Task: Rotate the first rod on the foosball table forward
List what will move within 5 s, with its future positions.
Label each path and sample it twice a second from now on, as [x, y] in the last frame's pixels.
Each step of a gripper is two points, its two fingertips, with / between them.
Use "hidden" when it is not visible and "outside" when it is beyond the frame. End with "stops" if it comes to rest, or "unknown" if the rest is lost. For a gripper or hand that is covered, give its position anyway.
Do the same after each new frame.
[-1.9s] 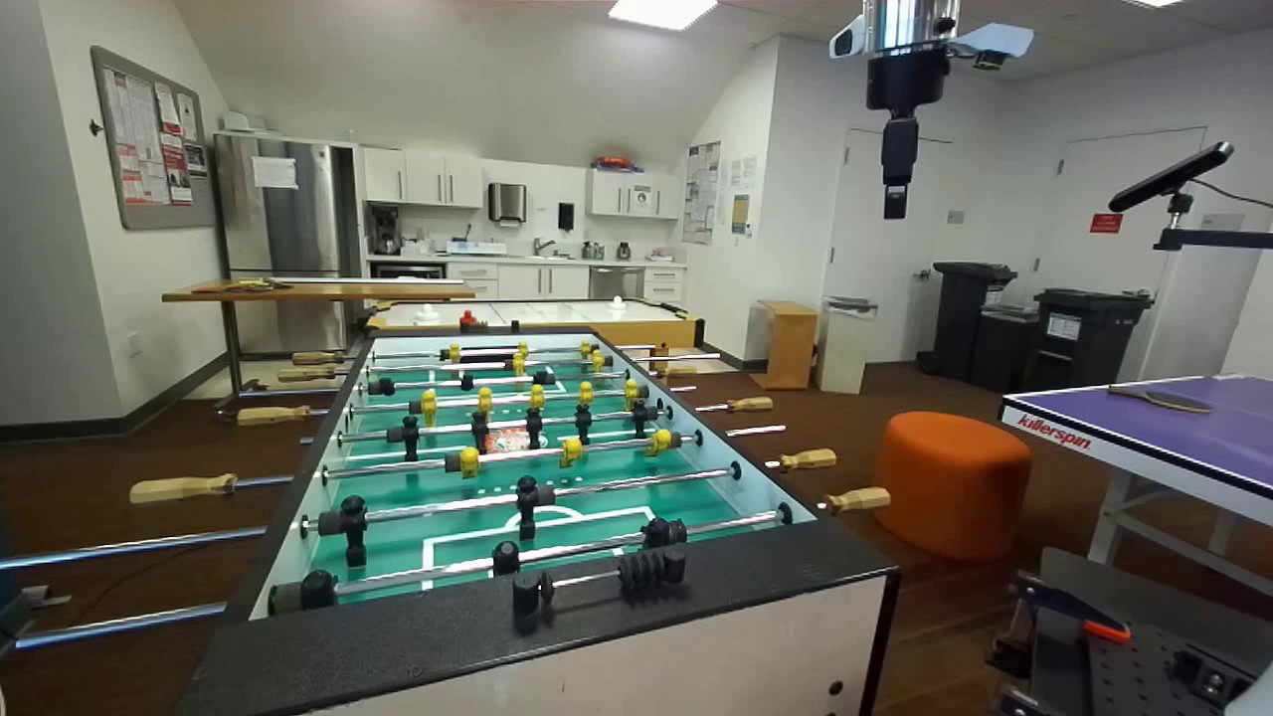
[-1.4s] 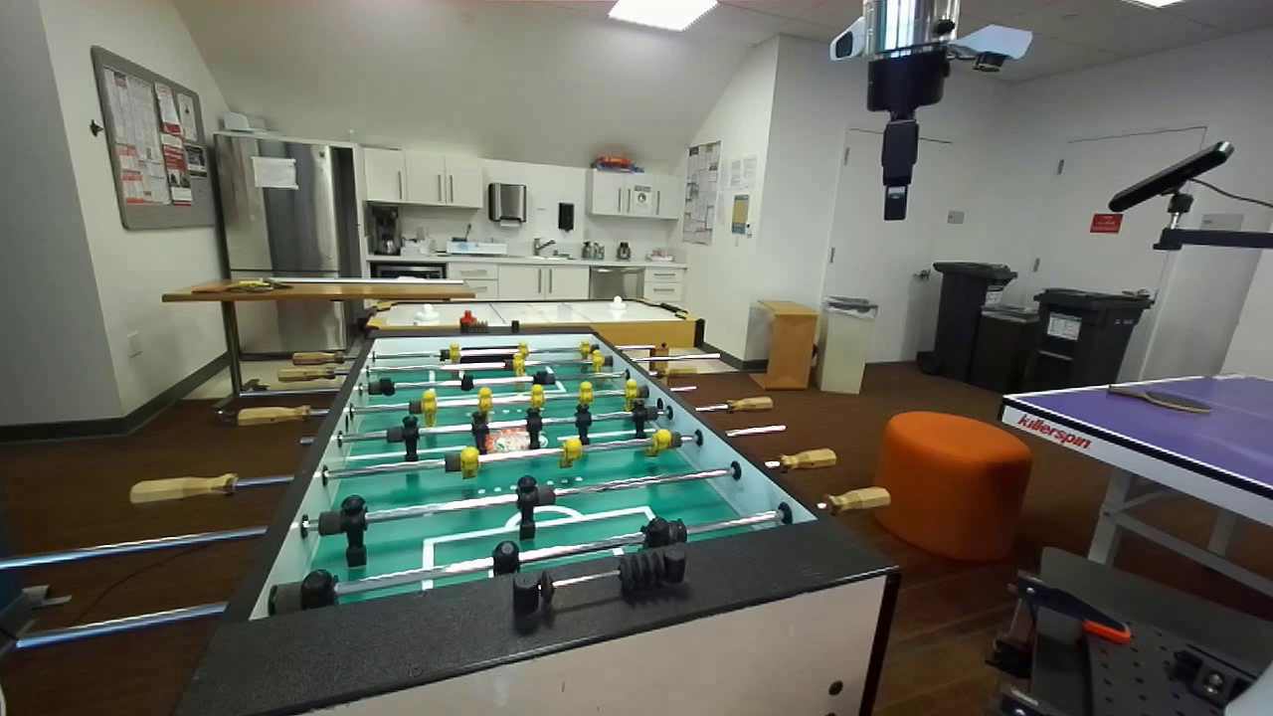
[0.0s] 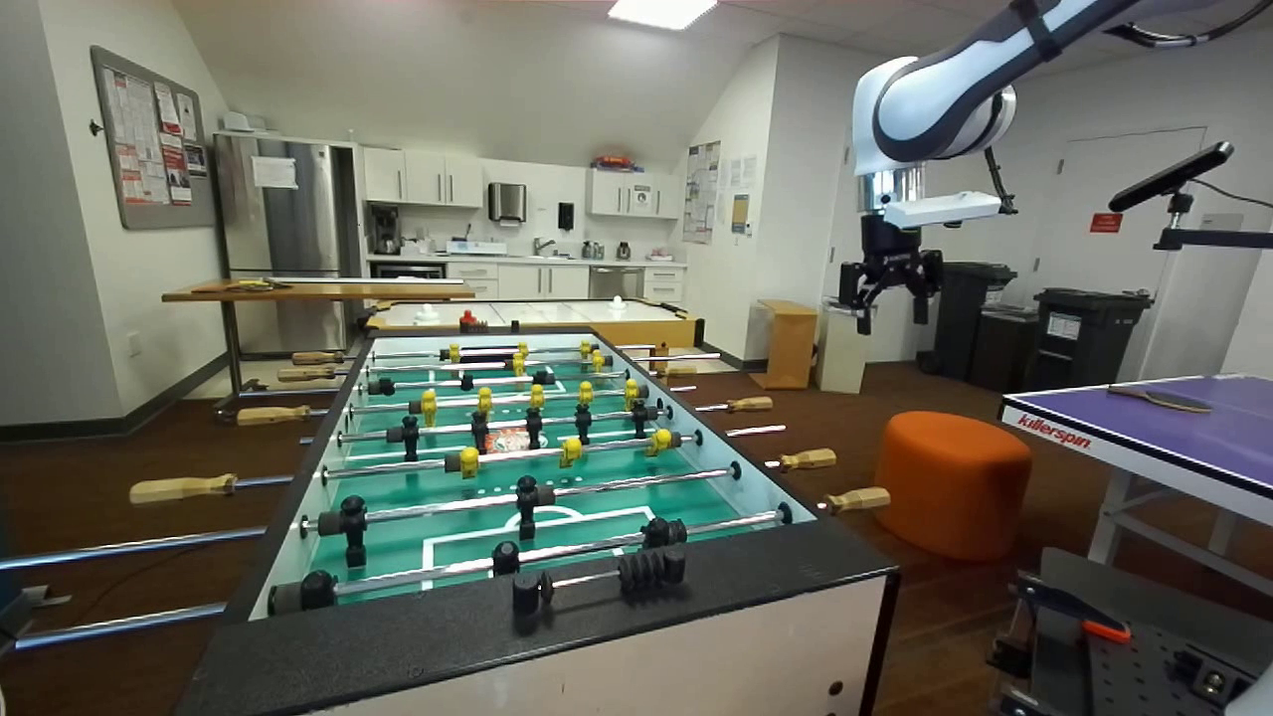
gripper: [916, 324]/[865, 333] [932, 338]/[873, 341] [949, 393]/[888, 383] [946, 422]/[885, 408] [936, 426]/[878, 407] [930, 455]/[876, 425] [913, 478]/[864, 444] [915, 492]/[867, 459] [904, 494]/[857, 461] [896, 508]/[852, 474] [890, 524]/[854, 494]

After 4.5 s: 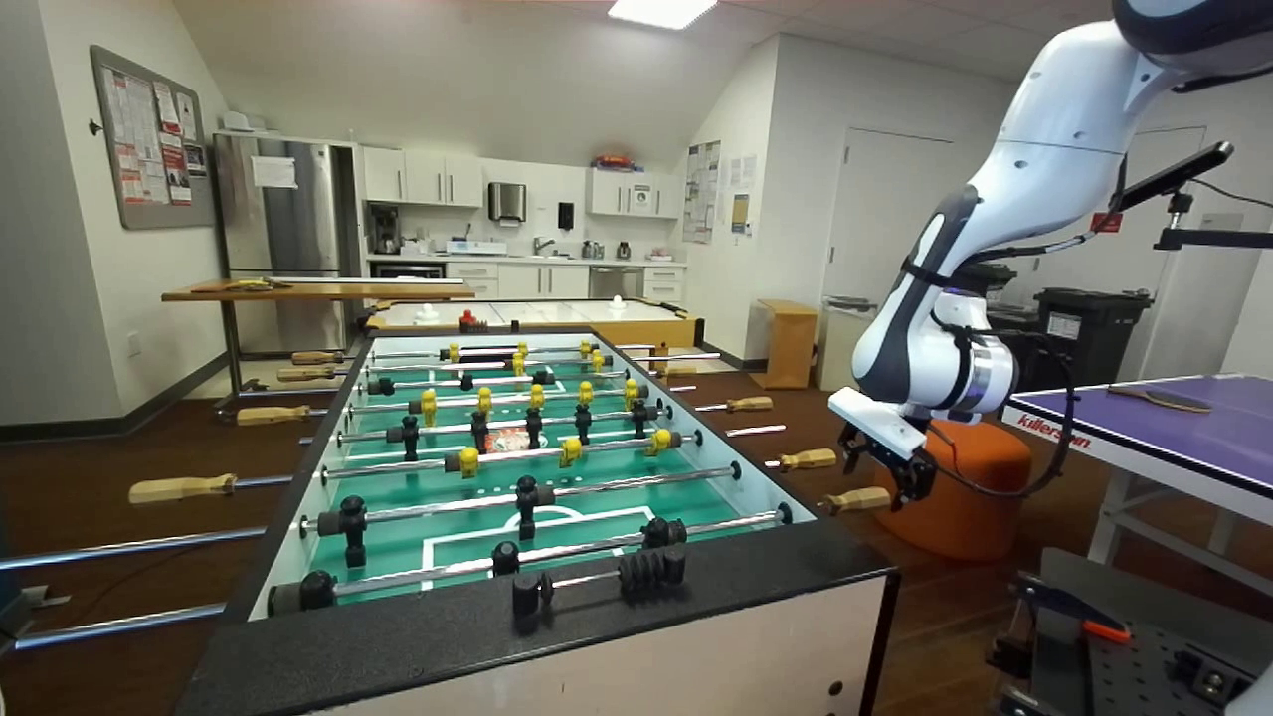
gripper: [896, 507]/[852, 473] [892, 524]/[854, 494] [871, 513]/[854, 498] [872, 513]/[855, 498] [873, 512]/[855, 502] [873, 511]/[854, 505] [872, 509]/[853, 508] [872, 508]/[854, 511] [872, 507]/[855, 512] [872, 506]/[856, 513] [888, 496]/[856, 513]

